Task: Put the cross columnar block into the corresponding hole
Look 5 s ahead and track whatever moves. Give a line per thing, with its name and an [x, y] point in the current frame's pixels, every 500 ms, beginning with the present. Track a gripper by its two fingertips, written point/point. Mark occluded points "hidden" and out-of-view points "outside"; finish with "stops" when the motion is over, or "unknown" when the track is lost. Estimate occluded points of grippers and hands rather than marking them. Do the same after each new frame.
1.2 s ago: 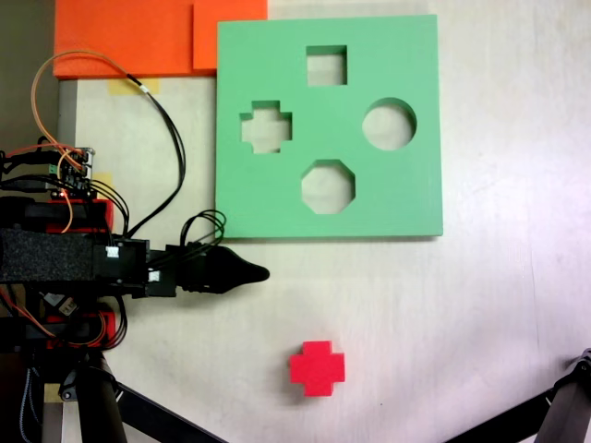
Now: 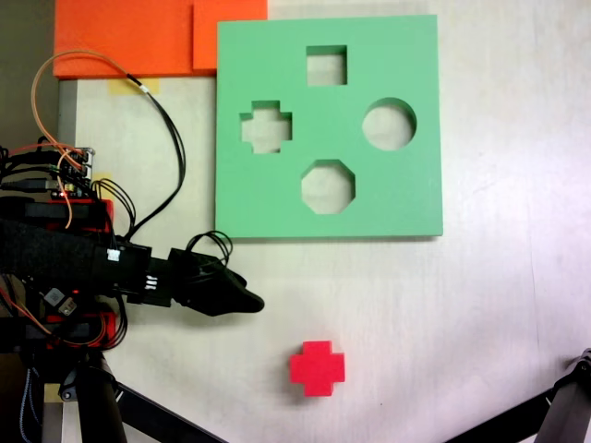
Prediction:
red cross-shaped block: [318, 368] [318, 368] [318, 368] [318, 368] [318, 368] [318, 368] [320, 363] [309, 339] [298, 241] [278, 179] [256, 130]
black robot gripper: [263, 305]/[248, 287] [209, 349]/[202, 309] [226, 362]/[220, 313] [271, 386]/[270, 326] [298, 404]/[300, 337] [310, 416]/[315, 344] [317, 389]/[321, 341] [302, 360]/[308, 313] [289, 261]/[292, 215] [268, 198]/[272, 152] [246, 148]/[251, 102]

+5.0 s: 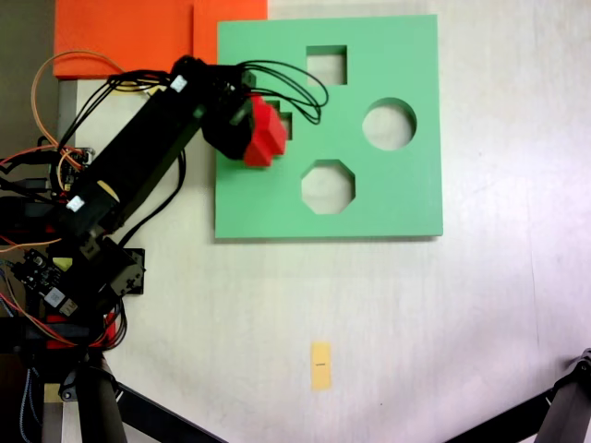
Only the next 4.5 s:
red cross-shaped block: [256, 130] [263, 116] [262, 115] [260, 118] [262, 115] [263, 117] [264, 119] stops
black robot gripper: [246, 148]/[251, 102] [253, 135]/[259, 90] [253, 134]/[259, 89] [251, 136]/[256, 91] [254, 133]/[259, 88] [256, 134]/[261, 90] [246, 148]/[253, 98] [235, 164]/[242, 107] [278, 215]/[270, 214] [276, 250]/[270, 250]

